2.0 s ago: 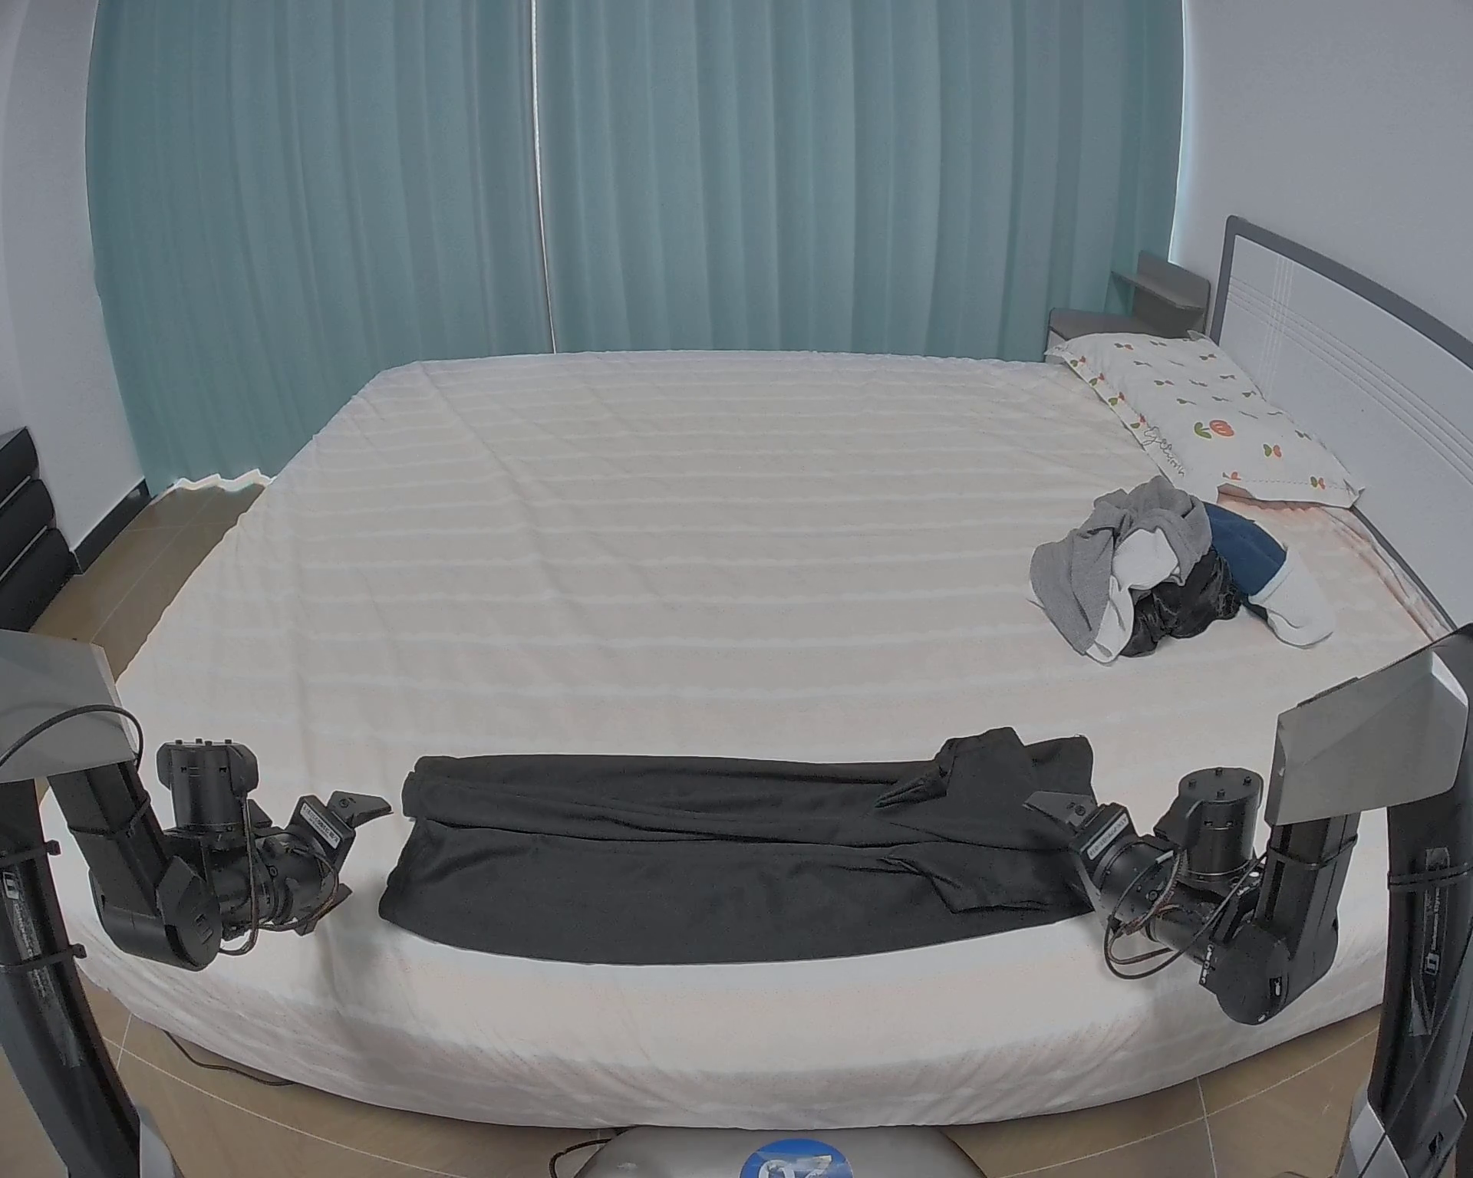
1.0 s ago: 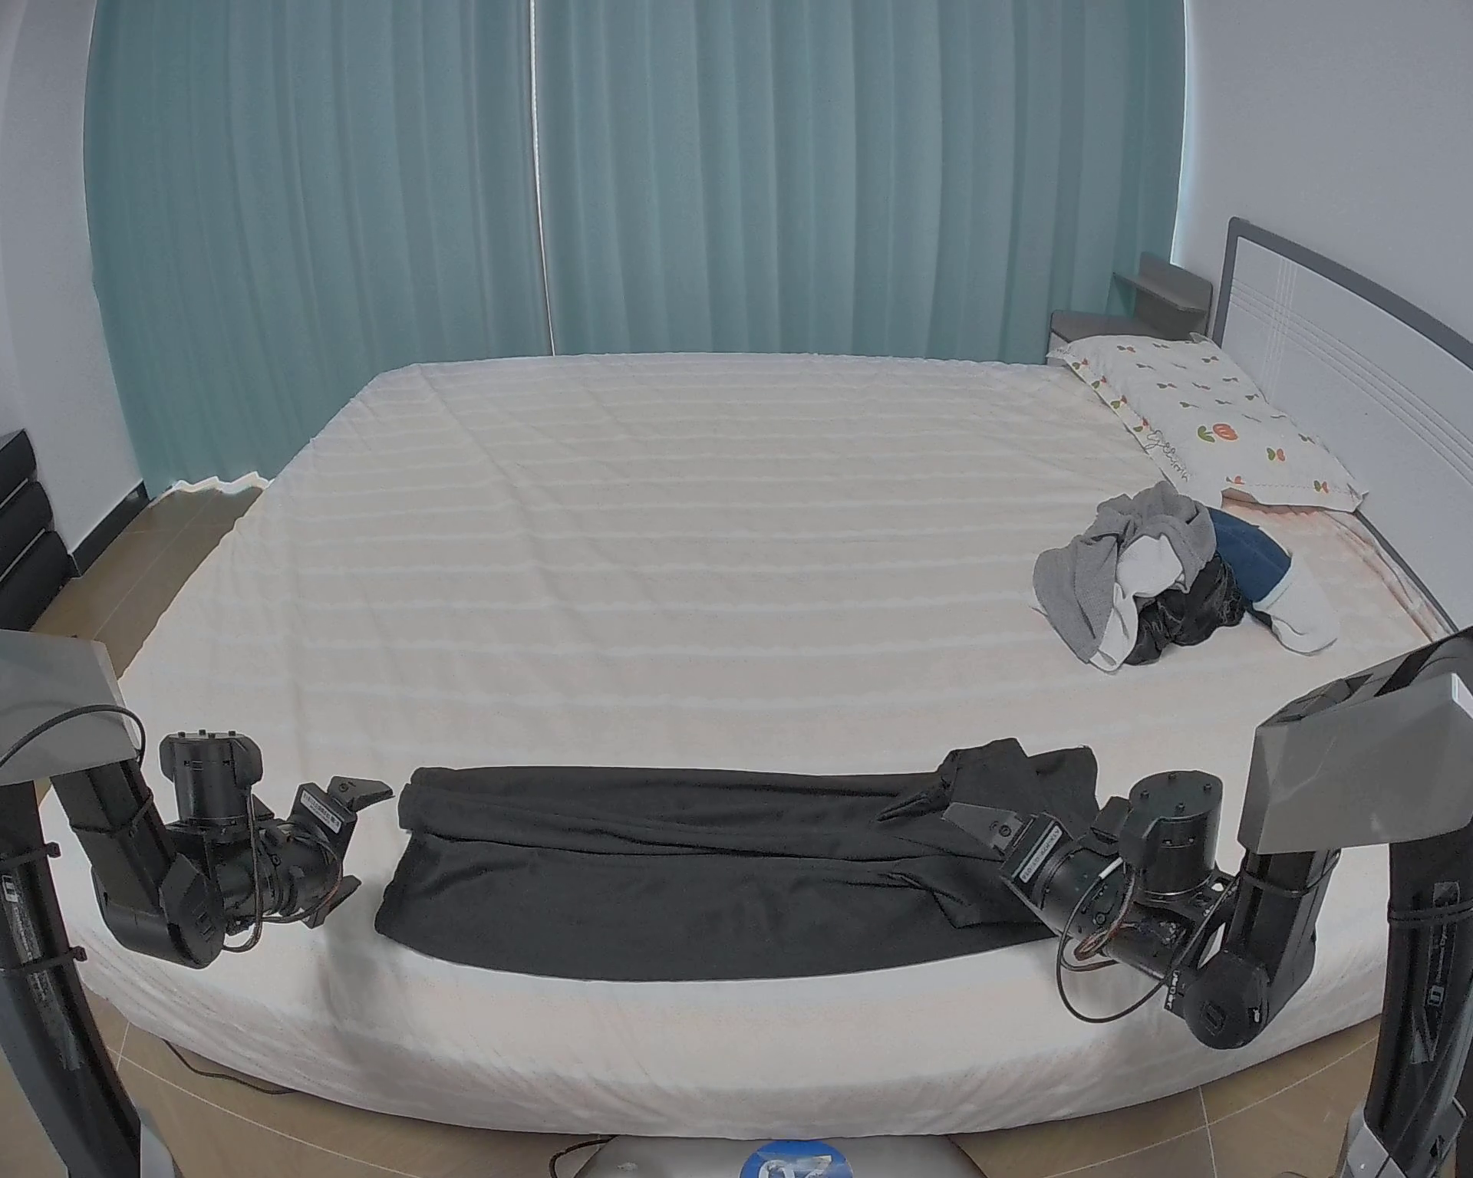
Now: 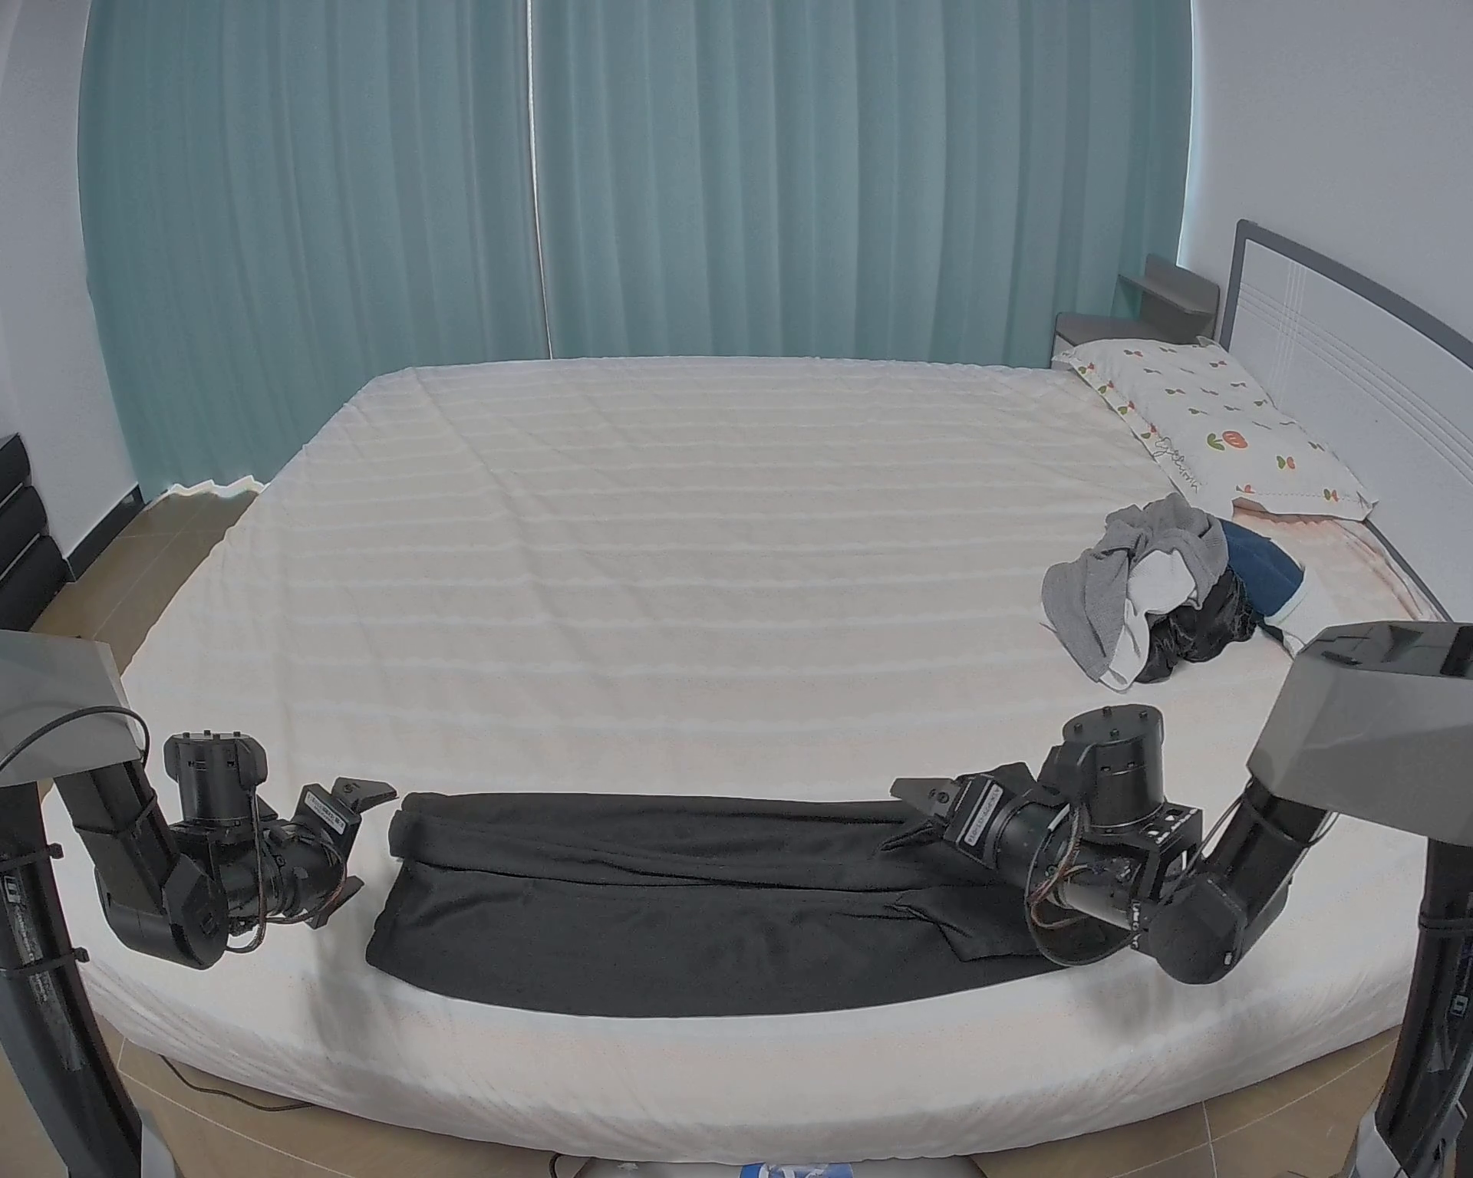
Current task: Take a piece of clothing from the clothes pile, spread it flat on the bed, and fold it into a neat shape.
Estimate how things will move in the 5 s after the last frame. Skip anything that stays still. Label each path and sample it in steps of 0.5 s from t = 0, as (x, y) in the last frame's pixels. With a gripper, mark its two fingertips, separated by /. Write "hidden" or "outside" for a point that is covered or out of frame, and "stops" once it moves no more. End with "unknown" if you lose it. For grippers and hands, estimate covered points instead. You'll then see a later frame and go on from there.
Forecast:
black garment: (759, 900) (759, 900) (759, 900) (759, 899) (759, 898) (759, 897) (759, 897) (759, 897) (759, 897) (757, 867) (757, 861)
robot's left gripper: (359, 876)/(391, 791) (359, 876)/(391, 791) (359, 876)/(391, 790) (359, 875)/(391, 790) (362, 847)/(396, 762) (384, 845)/(440, 777) (408, 848)/(411, 845) (383, 877)/(434, 816) (373, 864)/(427, 791) (382, 834)/(438, 765) (395, 812)/(471, 770)
robot's right gripper: (904, 771)/(979, 822) (883, 771)/(963, 817) (841, 752)/(921, 796) (844, 736)/(916, 788) (974, 759)/(1033, 825) (1060, 773)/(1097, 850) (1058, 804)/(1096, 879) (1058, 802)/(1096, 876) (1060, 804)/(1097, 878) (1055, 810)/(1092, 883) (1054, 815)/(1090, 888)

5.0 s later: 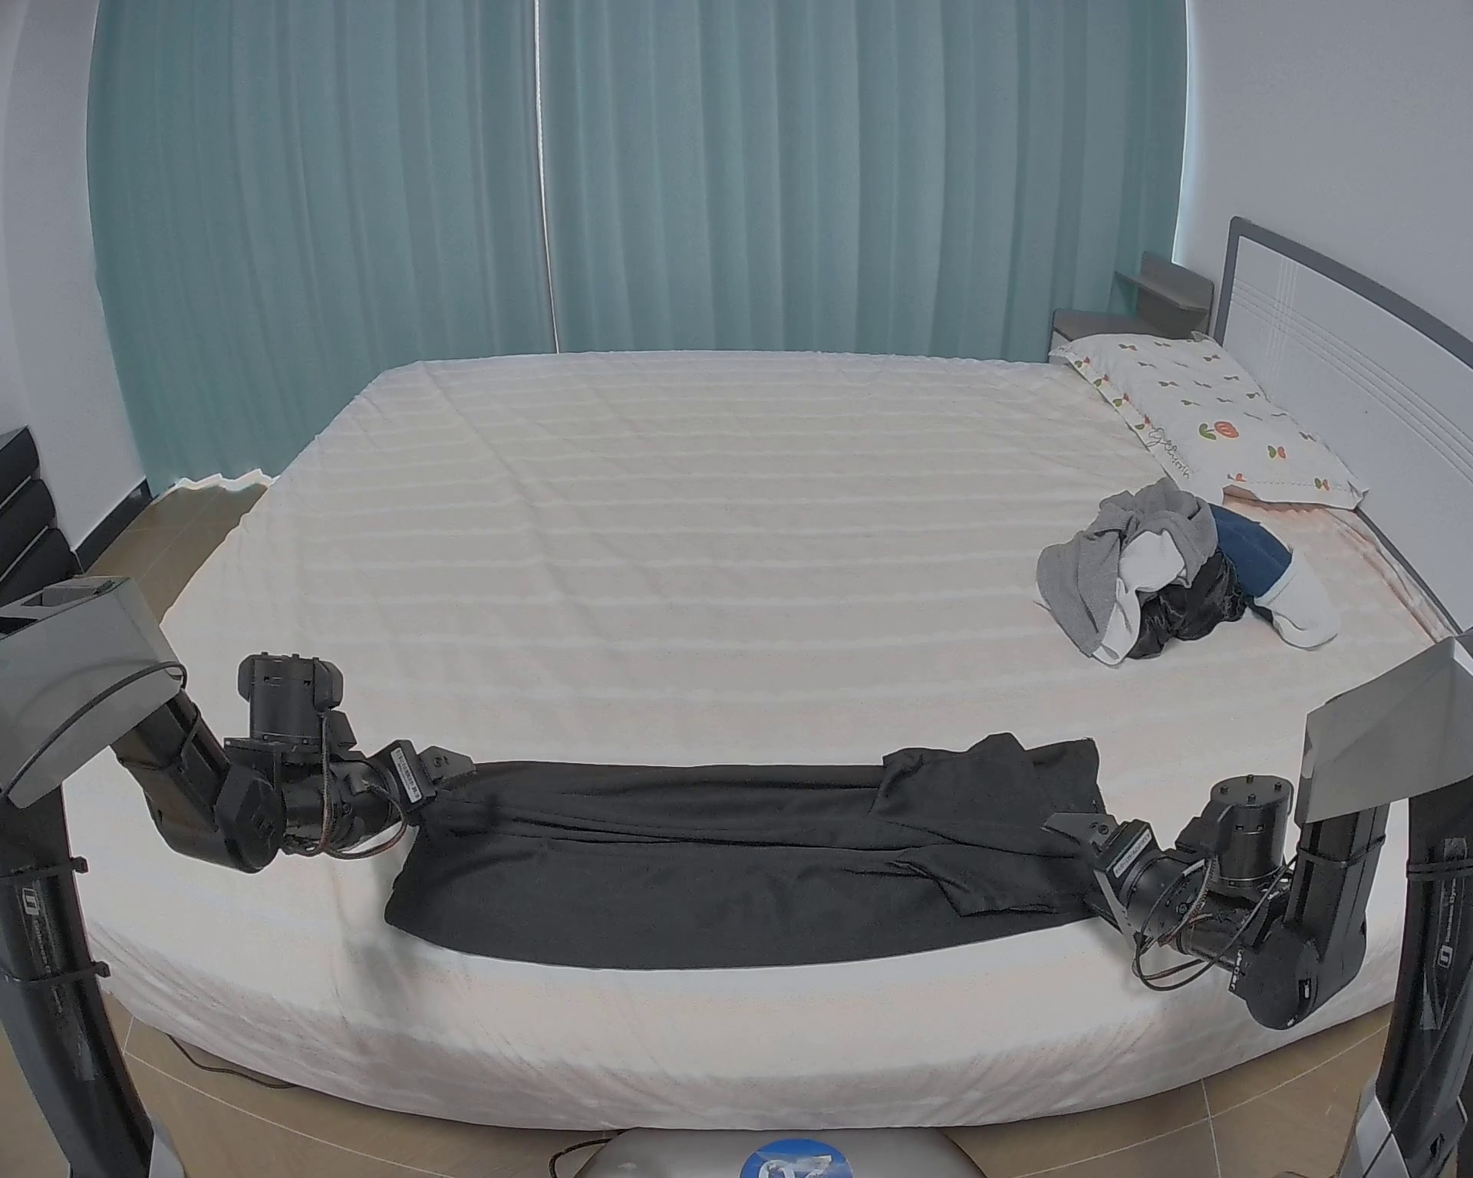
robot's left gripper: (395, 812)/(471, 770) (410, 817)/(493, 789) (418, 838)/(500, 820) (452, 825)/(458, 823) (426, 807)/(433, 805) (420, 805)/(427, 802) (404, 806)/(480, 776) (414, 823)/(499, 806) (462, 825)/(469, 823) (448, 799)/(454, 797) (444, 797)/(451, 795)
robot's right gripper: (1054, 815)/(1090, 888) (1040, 833)/(1079, 903) (1038, 835)/(1076, 906) (1037, 837)/(1076, 907) (1037, 837)/(1076, 908) (1038, 836)/(1076, 906) (1038, 836)/(1076, 906) (1037, 837)/(1076, 907) (1036, 838)/(1075, 908) (1058, 816)/(1090, 891) (1089, 792)/(1113, 871)

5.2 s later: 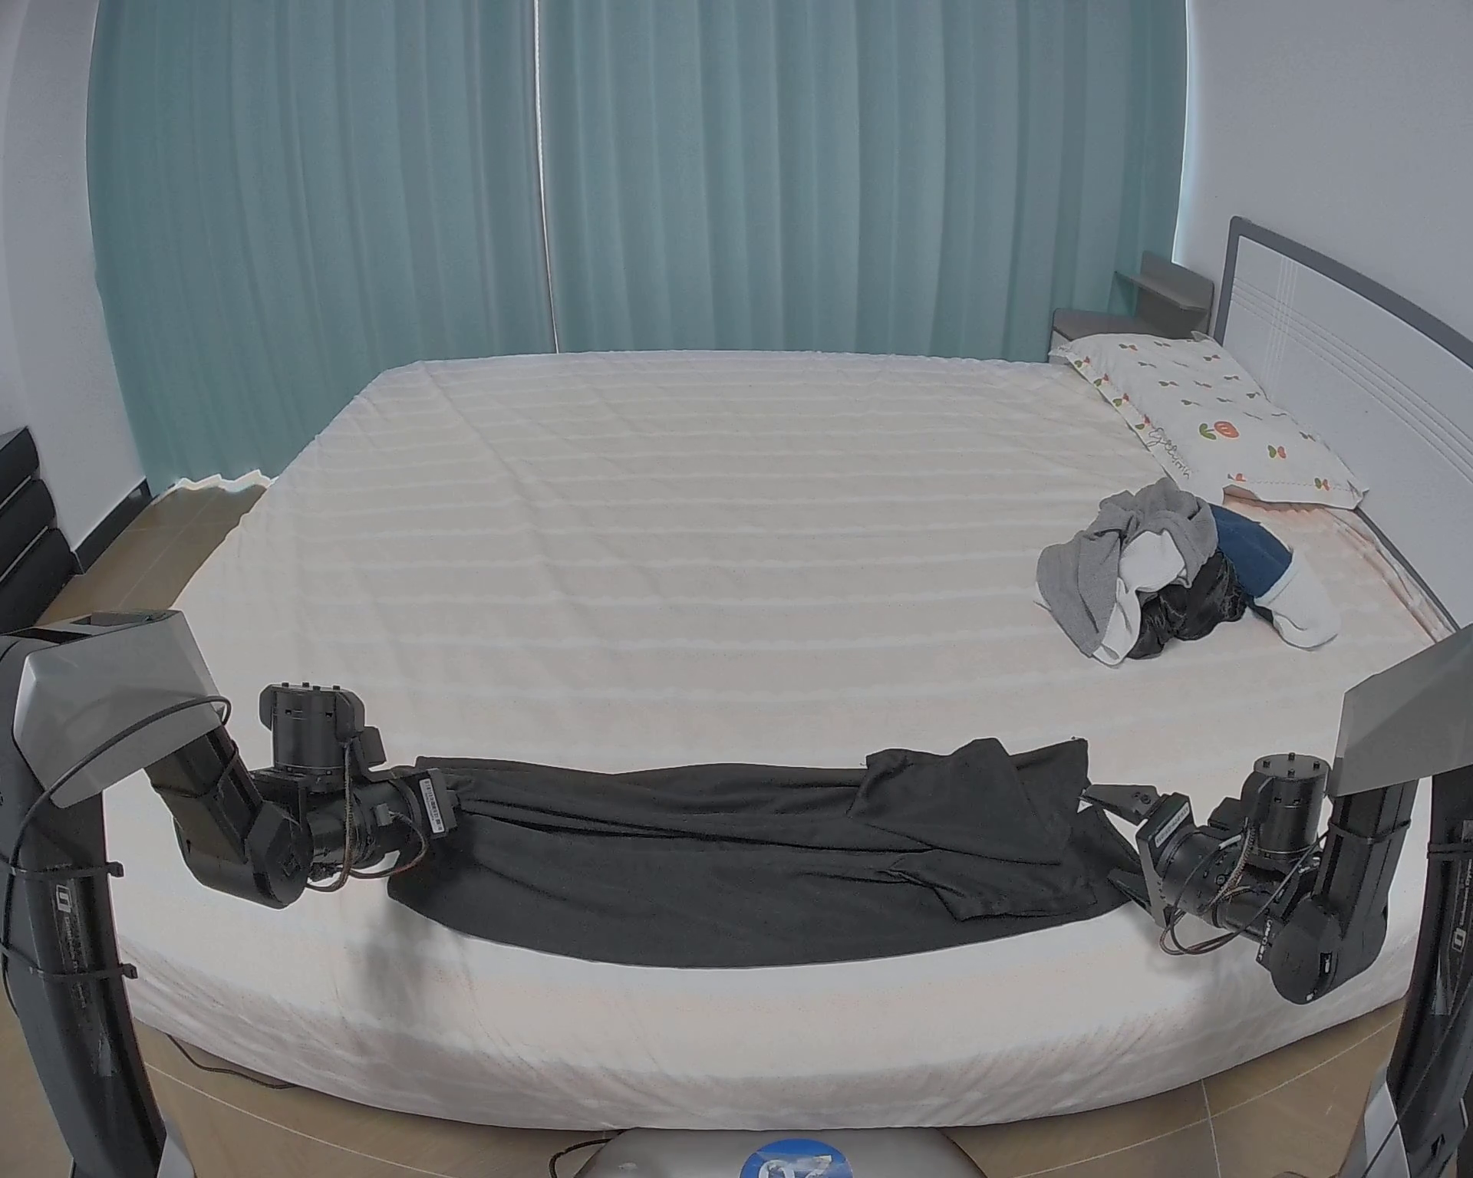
black garment: (755, 856) (758, 850) (762, 852) (763, 828) (759, 827) (726, 830) (673, 828) (609, 828) (575, 837) stops
robot's left gripper: (443, 798)/(450, 796) (436, 799)/(442, 797) (442, 802)/(448, 800) (451, 767)/(457, 763) (480, 758)/(487, 755) (499, 749)/(506, 745) (542, 735)/(550, 732) (627, 724)/(636, 721) (677, 757)/(688, 753) (627, 790)/(732, 740) (530, 793)/(612, 710)
robot's right gripper: (1096, 782)/(1119, 862) (1139, 737)/(1156, 820) (1139, 736)/(1156, 819) (1136, 740)/(1153, 822) (1138, 737)/(1154, 819) (1126, 761)/(1144, 840) (1117, 772)/(1137, 851) (1115, 775)/(1136, 852) (1107, 782)/(1130, 857) stops

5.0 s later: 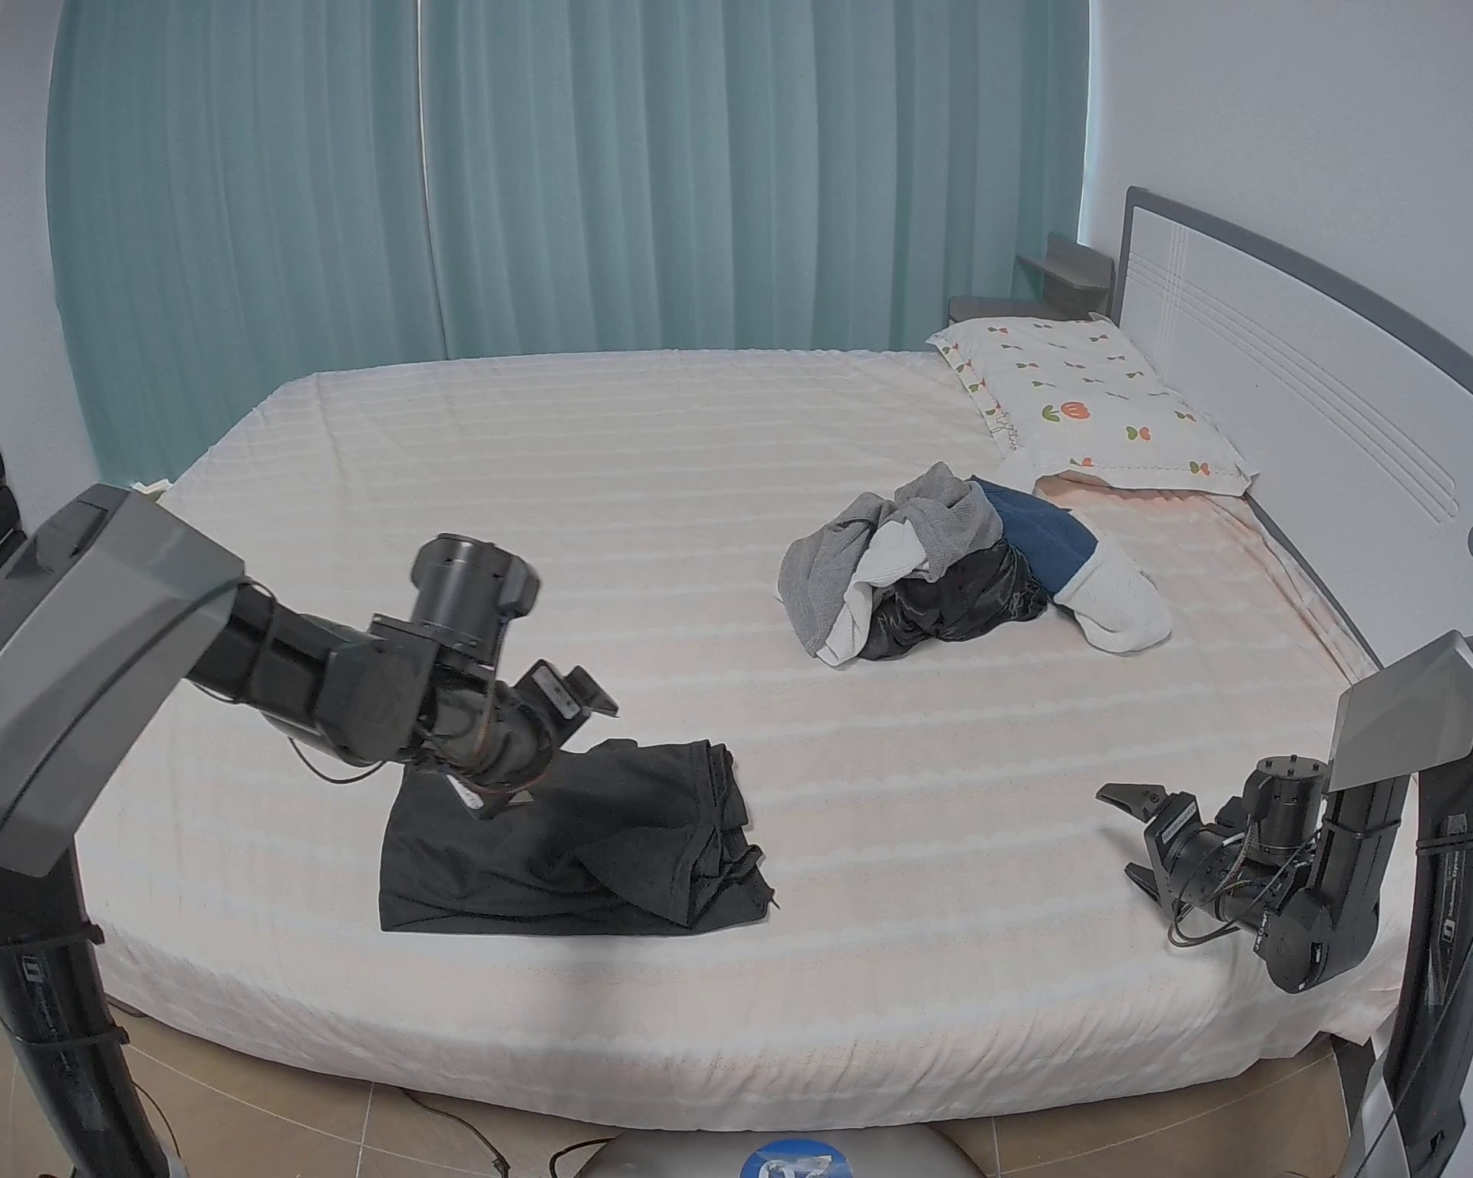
black garment: (573, 840) (631, 841) (688, 842) (769, 850) (847, 859) (863, 869) (863, 880) stops
robot's left gripper: (524, 796)/(604, 711) (435, 801)/(475, 696) (421, 813)/(455, 708) (417, 818)/(449, 712) (415, 825)/(448, 721) stops
robot's right gripper: (1106, 785)/(1130, 860) (1106, 784)/(1130, 860) (1099, 778)/(1123, 853) (1077, 779)/(1104, 852) (1042, 789)/(1077, 857) (966, 834)/(1017, 880) (985, 864)/(1038, 901) (986, 882)/(1022, 905) (1056, 897)/(1059, 899) (1089, 892)/(1093, 892) (1070, 887)/(1118, 895)

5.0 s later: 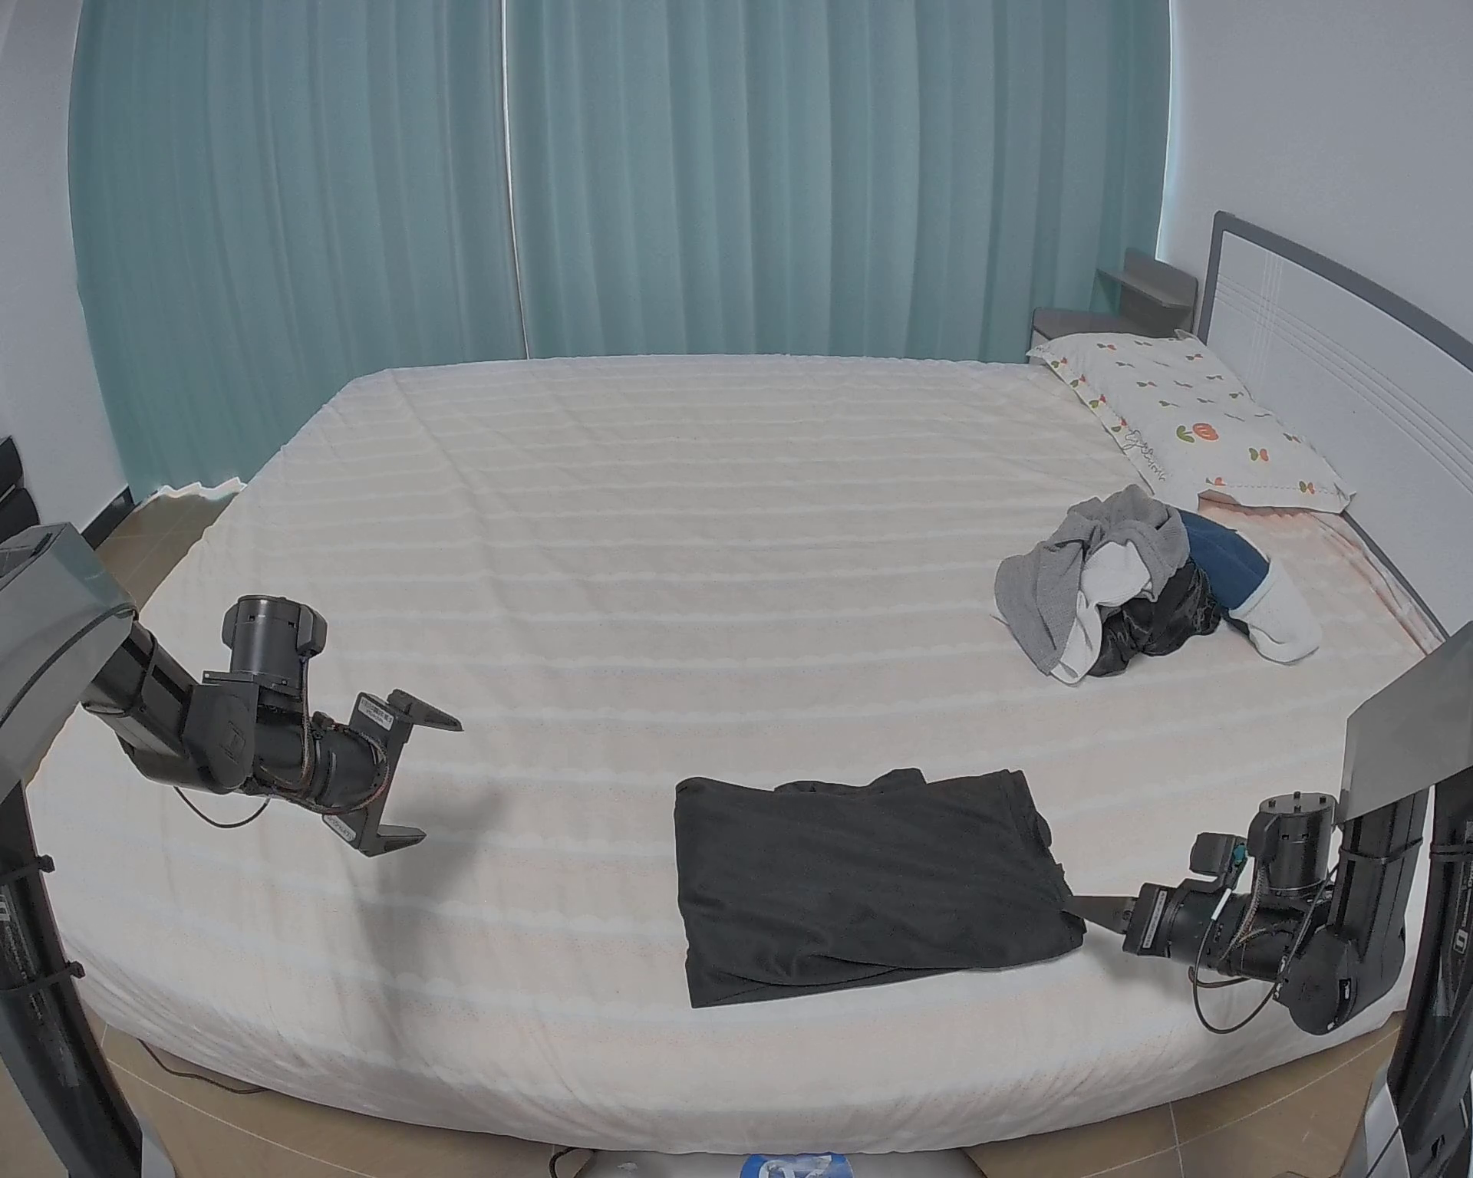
black garment: (870, 886) (870, 886) (870, 886) (871, 885) (872, 882) (873, 881) (874, 881) (875, 881) (872, 861) (870, 844) (871, 843)
robot's right gripper: (1070, 887)/(1118, 895) (1045, 778)/(1101, 809) (969, 711)/(1026, 756) (959, 738)/(1015, 783) (1004, 746)/(1007, 749) (1019, 743)/(1021, 746) (1014, 732)/(1030, 752) (1018, 740)/(1059, 795) (1019, 785)/(1071, 822) (1011, 822)/(1069, 845) (1043, 853)/(1046, 854)

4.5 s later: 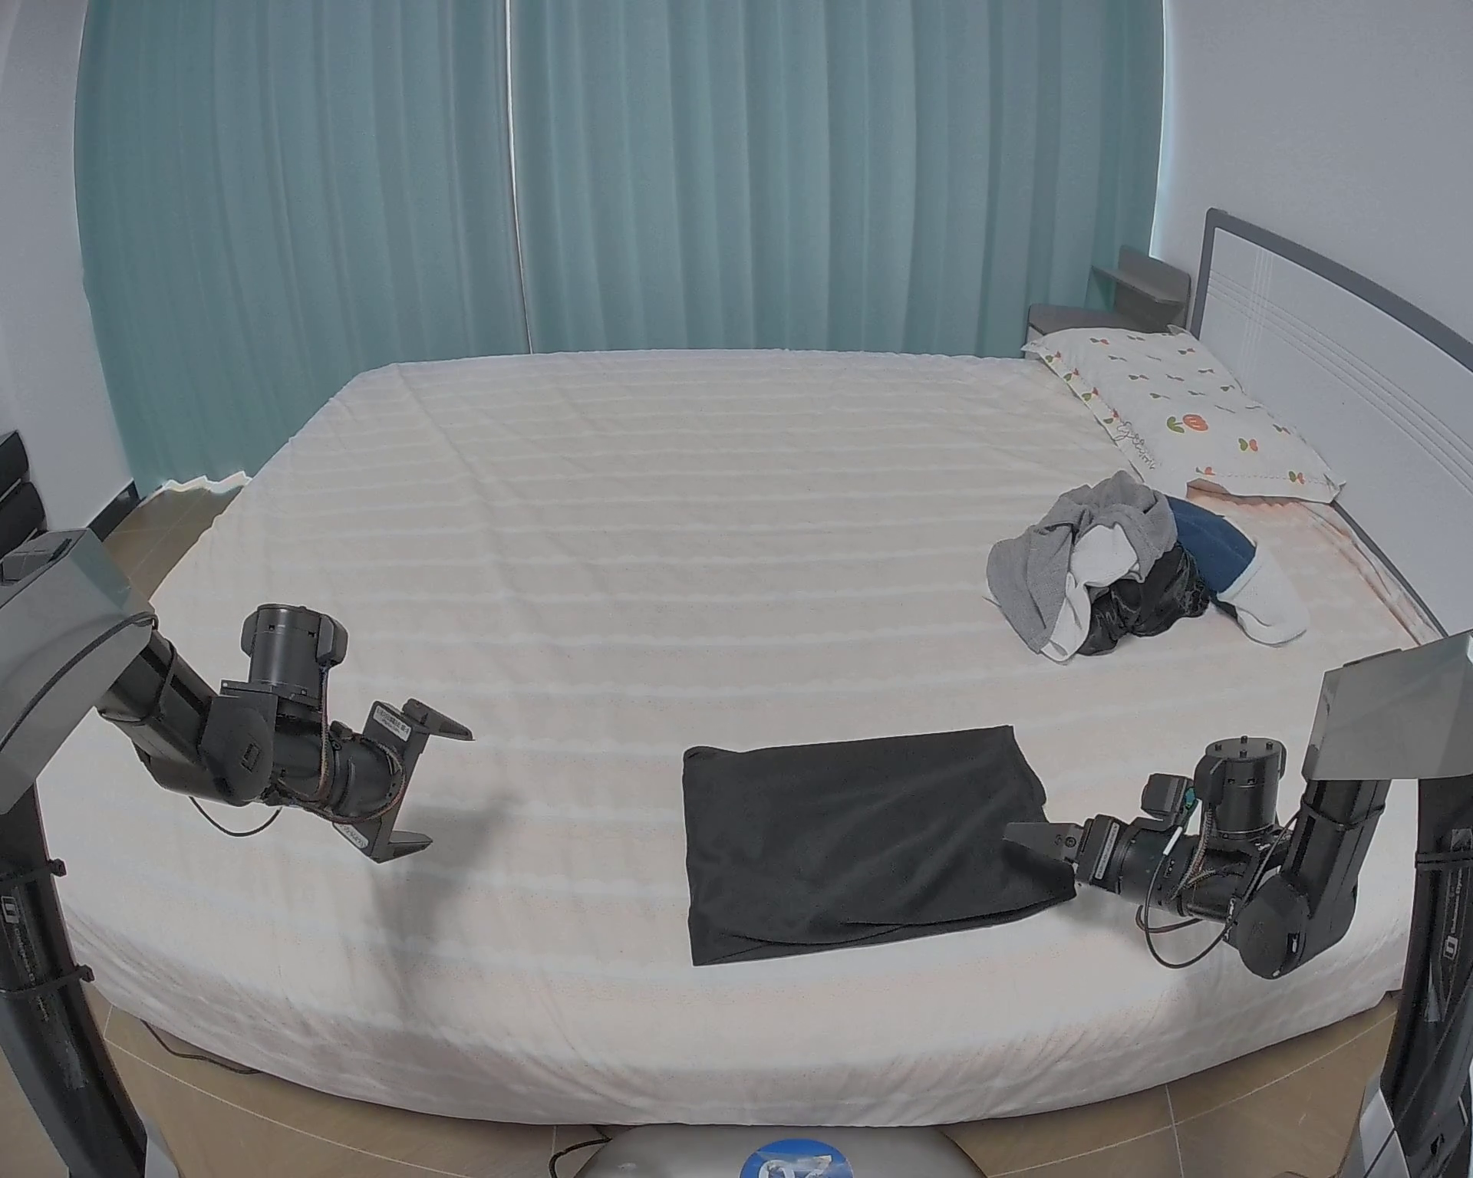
black garment: (870, 844) (871, 843) (872, 843) (873, 842) (875, 842) (875, 842) (869, 843) (842, 847) (835, 854) (765, 859) (728, 866)
robot's left gripper: (429, 835)/(467, 736) (430, 831)/(468, 732) (431, 830)/(468, 731) (431, 830)/(468, 731) (431, 830)/(468, 732) (431, 834)/(469, 735) (446, 846)/(487, 746) (457, 853)/(500, 754) (482, 863)/(530, 764) (502, 863)/(555, 767) (504, 832)/(574, 761)
robot's right gripper: (1011, 822)/(1069, 845) (1043, 853)/(1046, 854) (1061, 863)/(1064, 864) (1068, 859)/(1072, 860) (1068, 860)/(1071, 860) (1057, 826)/(1118, 841) (1094, 746)/(1136, 796) (1100, 746)/(1139, 797) (1096, 750)/(1136, 800) (1090, 757)/(1129, 808) (1087, 758)/(1125, 812)

